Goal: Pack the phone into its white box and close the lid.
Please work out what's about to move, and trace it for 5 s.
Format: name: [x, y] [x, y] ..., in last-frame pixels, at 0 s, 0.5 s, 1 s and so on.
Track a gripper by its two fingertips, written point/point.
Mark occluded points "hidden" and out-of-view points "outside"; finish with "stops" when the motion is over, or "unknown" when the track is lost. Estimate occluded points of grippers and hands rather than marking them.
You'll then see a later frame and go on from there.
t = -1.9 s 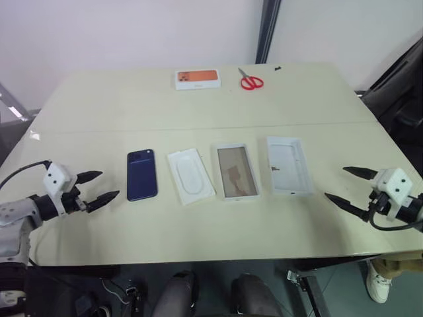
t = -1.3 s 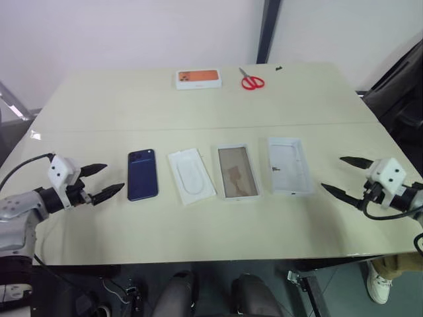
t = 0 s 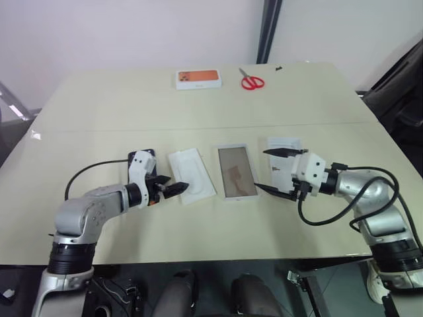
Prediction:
white insert tray: [192, 176] [194, 176] [196, 176] [198, 175] [198, 170] [199, 165] [199, 157] [202, 150] [206, 147] [215, 161] [221, 176]
white box base with brown interior: [237, 172] [237, 172] [237, 172] [237, 172] [238, 172] [239, 172] [235, 172] [231, 173] [223, 175] stops
left gripper: [171, 178]/[190, 184] [176, 178]/[189, 182] [181, 178]/[188, 179] [184, 177]/[186, 177] [184, 171]/[187, 170] [185, 165]/[187, 164] [185, 158]/[187, 156] [187, 152]/[189, 151] [190, 150]/[192, 148] [201, 161]/[203, 160] [208, 172]/[214, 168]
right gripper: [262, 152]/[254, 184] [263, 153]/[254, 184] [264, 153]/[254, 184] [262, 158]/[253, 186] [248, 176]/[244, 191] [235, 194]/[235, 197] [231, 196]/[230, 199] [227, 198]/[225, 202] [224, 195]/[221, 203] [248, 177]/[243, 193] [268, 162]/[260, 184]

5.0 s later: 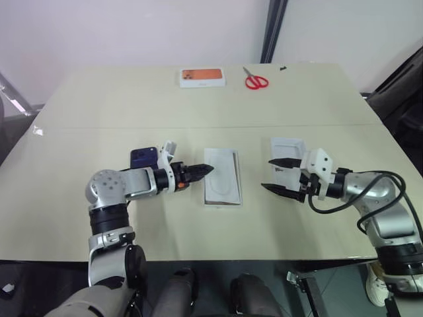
dark blue phone: [142, 174] [142, 174] [142, 174] [142, 174] [142, 174] [140, 174] [142, 173] [149, 172] [152, 172] stops
left gripper: [208, 172]/[214, 168] [201, 165]/[208, 159] [188, 164]/[196, 166] [172, 166]/[182, 177] [145, 168]/[155, 170] [127, 168]/[134, 161] [132, 169]/[139, 163] [144, 170]/[152, 166] [150, 171]/[157, 168] [156, 172]/[162, 169] [158, 174]/[163, 172]
right gripper: [268, 162]/[260, 184] [253, 153]/[246, 173] [237, 163]/[232, 175] [220, 177]/[218, 182] [196, 162]/[195, 164] [165, 161]/[165, 163] [156, 170]/[156, 173] [163, 170]/[163, 172] [166, 169]/[166, 172] [169, 169]/[169, 172] [173, 166]/[173, 168]

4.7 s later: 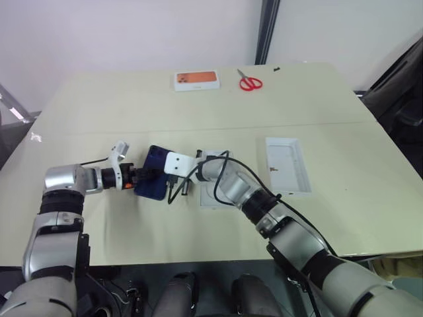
dark blue phone: [154, 173] [155, 173] [157, 172] [164, 166] [170, 166] [170, 166] [173, 162] [185, 156] [195, 159] [198, 162] [202, 165]
white insert tray: [219, 179] [221, 179] [223, 179] [223, 179] [222, 179] [220, 178] [206, 171] [202, 170] stops
white box base with brown interior: [219, 180] [221, 180] [223, 180] [223, 180] [222, 179] [220, 179] [206, 172] [202, 170] stops
left gripper: [158, 174]/[163, 172] [158, 175]/[162, 173] [160, 174]/[163, 172] [167, 167]/[170, 165] [172, 168]/[175, 166] [172, 168]/[175, 166] [175, 163]/[178, 161] [186, 158]/[189, 156] [195, 160]/[198, 157] [196, 161]/[202, 156] [197, 162]/[205, 155]
right gripper: [170, 169]/[170, 172] [175, 164]/[175, 166] [183, 159]/[182, 163] [203, 166]/[199, 178] [220, 201]/[221, 217] [220, 202]/[220, 208] [206, 195]/[205, 200] [218, 183]/[216, 196] [235, 173]/[231, 191] [236, 170]/[232, 188] [238, 166]/[233, 184]

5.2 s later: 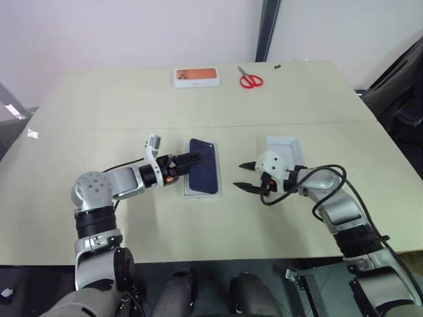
dark blue phone: [203, 166] [202, 168] [202, 169] [203, 169] [216, 171] [237, 173] [243, 172] stops
white box base with brown interior: [202, 170] [202, 170] [202, 170] [203, 170] [216, 172] [238, 174] [244, 174] stops
left gripper: [196, 162]/[204, 155] [188, 164]/[196, 156] [181, 164]/[187, 158] [181, 165]/[183, 164] [197, 176]/[199, 174] [219, 178]/[221, 177] [224, 177]/[226, 175] [215, 166]/[219, 173] [202, 154]/[209, 171] [201, 159]/[207, 180] [202, 160]/[208, 181]
right gripper: [238, 166]/[233, 184] [238, 165]/[232, 182] [236, 162]/[232, 174] [229, 162]/[227, 164] [229, 166]/[228, 167] [250, 167]/[249, 168] [261, 166]/[260, 167] [263, 162]/[271, 160] [265, 158]/[283, 152] [263, 166]/[282, 161] [266, 163]/[276, 163]

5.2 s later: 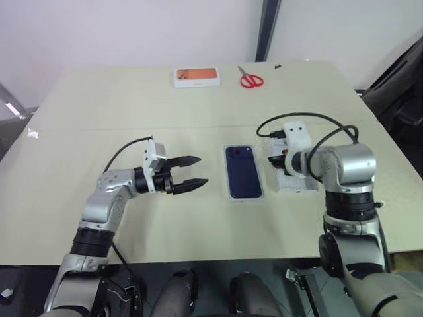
white box lid with blue phone picture: [293, 163] [297, 162] [297, 164] [282, 151] [256, 133] [234, 143] [221, 158] [209, 156] [212, 168] [227, 168] [235, 175]
left gripper: [202, 159]/[209, 180] [201, 158]/[209, 178] [202, 158]/[210, 178] [202, 157]/[211, 176] [201, 156]/[210, 175] [198, 151]/[208, 168] [194, 143]/[205, 160] [192, 145]/[202, 160] [199, 160]/[201, 163] [217, 162]/[219, 163] [239, 157]/[241, 158]
right gripper: [268, 159]/[273, 162] [272, 160]/[276, 162] [269, 165]/[273, 167] [259, 153]/[262, 155] [244, 133]/[247, 136] [225, 141]/[229, 144] [214, 156]/[217, 159] [202, 151]/[206, 155] [205, 162]/[209, 165] [218, 160]/[225, 164] [260, 155]/[278, 140]

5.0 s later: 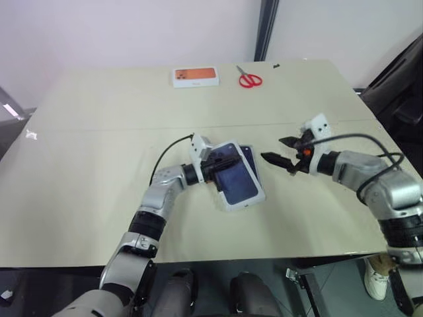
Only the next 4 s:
white box lid with blue phone picture: [235, 175] [237, 174] [242, 172] [247, 170] [247, 170] [246, 171] stops
left gripper: [239, 157]/[241, 158] [204, 173]/[206, 174] [220, 174]/[222, 175] [225, 168]/[227, 169] [227, 165]/[230, 166] [233, 157]/[235, 158] [238, 149]/[240, 151] [229, 162]/[231, 164] [185, 147]/[199, 165]
right gripper: [260, 155]/[278, 140] [259, 160]/[260, 160] [259, 165]/[260, 163] [264, 165]/[265, 164] [261, 167]/[263, 166] [254, 167]/[255, 166] [246, 168]/[247, 166] [257, 170]/[260, 165] [264, 169]/[282, 149]

